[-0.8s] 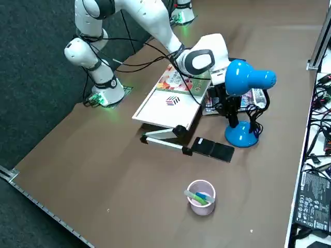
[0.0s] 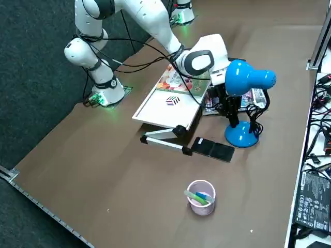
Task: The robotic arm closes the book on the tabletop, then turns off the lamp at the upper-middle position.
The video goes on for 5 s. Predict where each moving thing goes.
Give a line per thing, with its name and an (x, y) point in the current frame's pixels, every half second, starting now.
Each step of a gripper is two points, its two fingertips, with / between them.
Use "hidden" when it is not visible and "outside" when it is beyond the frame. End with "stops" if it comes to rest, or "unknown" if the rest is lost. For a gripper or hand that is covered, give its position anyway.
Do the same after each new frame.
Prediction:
gripper: (235, 124)/(236, 124) (235, 124)/(236, 124) (234, 123)/(234, 123) (234, 121)/(234, 121) (236, 110)/(236, 110) (235, 96)/(241, 93) (224, 81)/(239, 74) (214, 65)/(226, 58) (198, 46)/(210, 39) (184, 34)/(196, 26) (169, 40)/(183, 30)

